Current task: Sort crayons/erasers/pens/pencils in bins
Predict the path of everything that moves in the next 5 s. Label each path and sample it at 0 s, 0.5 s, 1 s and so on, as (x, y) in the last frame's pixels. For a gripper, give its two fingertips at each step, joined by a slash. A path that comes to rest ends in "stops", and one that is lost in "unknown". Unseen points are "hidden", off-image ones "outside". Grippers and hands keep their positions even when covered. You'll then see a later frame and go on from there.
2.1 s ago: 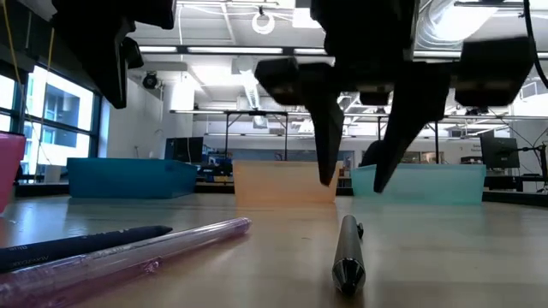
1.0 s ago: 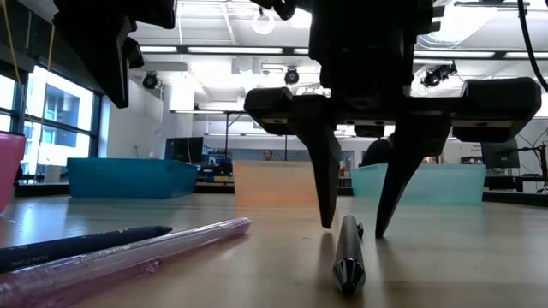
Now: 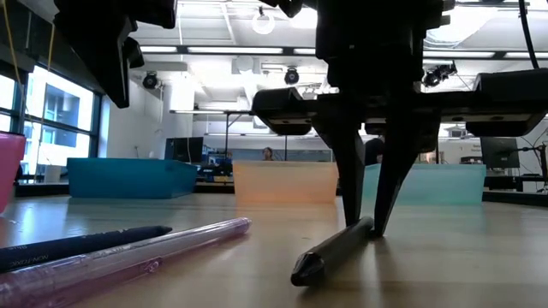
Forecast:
dark gray metallic pen: (333, 252) (354, 244) (315, 190) (279, 125) (274, 60) hidden hidden hidden hidden hidden hidden
robot's left gripper: (130, 110)/(126, 106) (130, 110)/(125, 106) (132, 112)/(121, 106) (139, 110)/(124, 106) (185, 80)/(166, 74) (254, 8)/outside outside outside outside outside outside
robot's right gripper: (380, 245)/(371, 244) (391, 231)/(383, 230) (368, 190)/(361, 189) (330, 145)/(325, 144) (322, 93)/(318, 93) (324, 1)/(321, 2) outside outside outside outside outside

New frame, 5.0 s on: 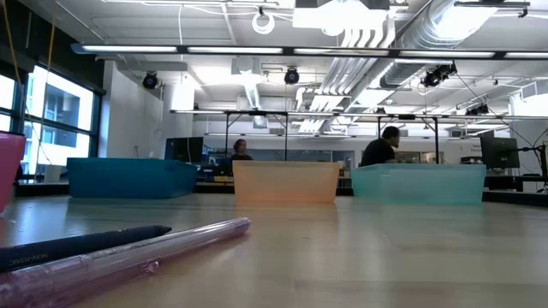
dark gray metallic pen: hidden hidden (239, 43) (191, 86) (159, 115) (151, 132) (150, 146) hidden hidden hidden hidden
robot's left gripper: outside outside (248, 31)/(250, 32) (194, 78)/(195, 79) (164, 107)/(166, 108) (155, 134)/(157, 135) (152, 146)/(153, 147) (151, 148)/(152, 148) (150, 147)/(155, 149) (180, 133)/(185, 131) (185, 109)/(190, 103)
robot's right gripper: outside outside (335, 17)/(323, 22) (327, 66)/(318, 68) (313, 55)/(307, 60) (309, 50)/(304, 56) (309, 50)/(304, 55) (309, 50)/(304, 55) (309, 50)/(304, 55) (309, 50)/(304, 56) (311, 56)/(306, 61)

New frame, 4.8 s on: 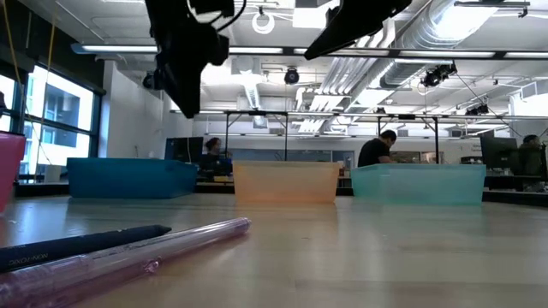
robot's left gripper: (192, 118)/(197, 114) (183, 87)/(188, 74) (180, 48)/(183, 22) outside outside (172, 6)/outside (156, 117)/(159, 100) (150, 157)/(155, 145) (159, 177)/(165, 170) (143, 223)/(149, 224) (126, 260)/(129, 268)
robot's right gripper: (311, 53)/(306, 58) (309, 63)/(306, 67) (308, 66)/(306, 70) (307, 65)/(306, 70) stops

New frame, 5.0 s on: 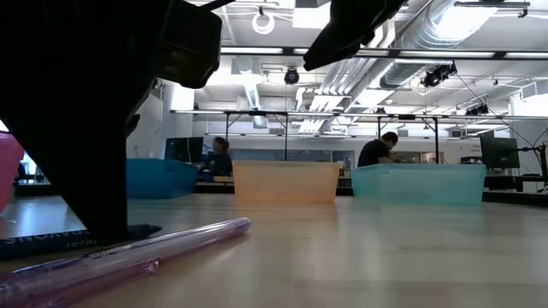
dark blue crayon: (75, 240) (76, 237) (76, 211) (68, 89) hidden hidden hidden hidden hidden hidden hidden
robot's left gripper: (126, 260)/(129, 268) (104, 269)/(103, 271) (115, 256)/(115, 257) (128, 134)/(128, 134) outside outside outside outside outside outside outside
robot's right gripper: (305, 62)/(305, 69) (305, 62)/(306, 69) (305, 62)/(306, 69) (307, 55)/(306, 63) (302, 41)/(299, 52) (275, 43)/(271, 56) outside outside (229, 22)/(207, 45) (237, 88)/(207, 98) (251, 161)/(216, 158)

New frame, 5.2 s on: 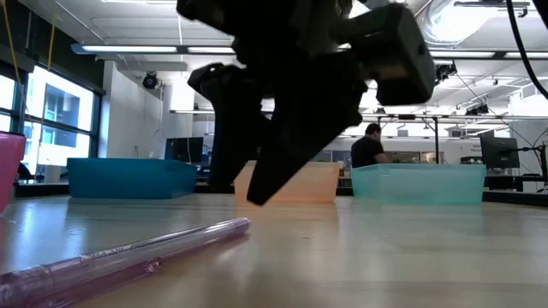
translucent pink pen: (122, 262) (122, 262) (129, 259) (136, 255) (140, 253) (184, 209) (225, 179) (238, 141) (218, 107) (191, 76) (196, 76)
robot's left gripper: outside outside outside outside outside outside outside outside outside (1, 93)/outside (90, 69)/(92, 70)
robot's right gripper: (253, 197)/(219, 187) (233, 206)/(197, 196) (227, 264)/(190, 247) (230, 266)/(219, 262) (238, 268)/(236, 267) (253, 198)/(251, 198) (272, 185)/(271, 186) (279, 147)/(278, 147) (226, 101)/(226, 101) (195, 77)/(195, 77) (201, 76)/(201, 77)

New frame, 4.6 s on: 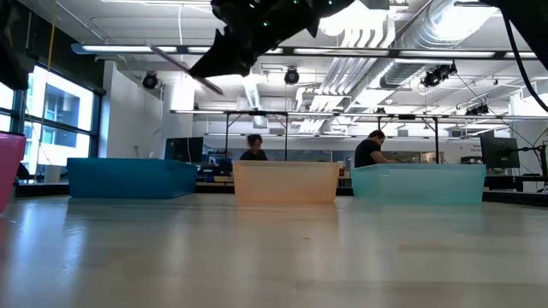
translucent pink pen: (186, 69) (199, 78) (198, 72) (186, 46) (179, 22) (176, 10) (175, 6) (175, 6) (175, 8) (155, 56) (148, 99)
robot's left gripper: (26, 92)/(22, 92) (97, 71)/(100, 72) (120, 66)/(124, 64) (111, 68)/(118, 62) (139, 20)/(141, 9) outside outside outside outside (149, 18)/(150, 15) (151, 71)/(153, 69)
robot's right gripper: (193, 73)/(193, 74) (204, 80)/(205, 80) (204, 77)/(204, 77) (194, 57)/(194, 57) (176, 17)/(176, 18) outside outside outside outside/(171, 11) (194, 43)/(194, 59) (214, 59)/(214, 72)

